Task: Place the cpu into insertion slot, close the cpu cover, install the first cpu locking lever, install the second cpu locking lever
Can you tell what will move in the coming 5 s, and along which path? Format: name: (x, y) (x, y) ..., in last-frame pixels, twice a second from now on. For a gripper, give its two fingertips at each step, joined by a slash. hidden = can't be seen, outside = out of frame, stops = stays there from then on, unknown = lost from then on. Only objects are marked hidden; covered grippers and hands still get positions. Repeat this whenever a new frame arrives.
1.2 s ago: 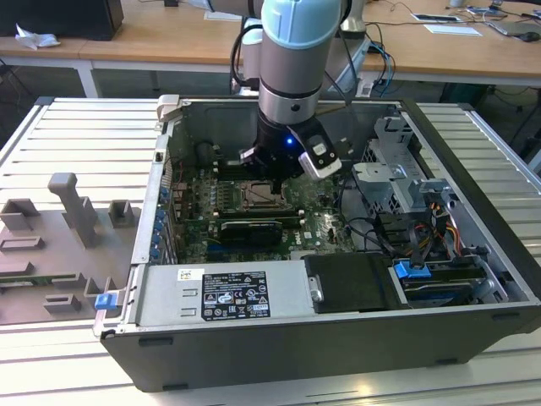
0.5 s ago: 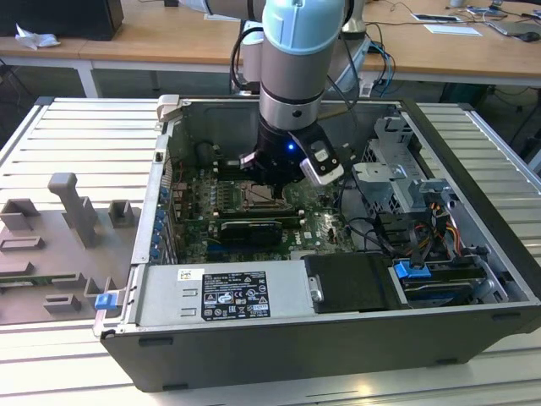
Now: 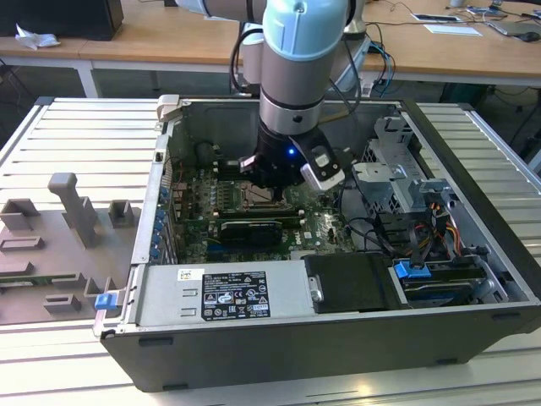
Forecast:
metal cpu locking lever: (264, 197) (263, 199) (262, 201) (262, 203) (261, 204) stops
gripper: (278, 200)/(277, 200) (273, 199)/(273, 199) (269, 200)/(269, 200) (258, 201)/(258, 201) (254, 204)/(254, 204) (251, 206)/(250, 206) (243, 210)/(242, 210) stops

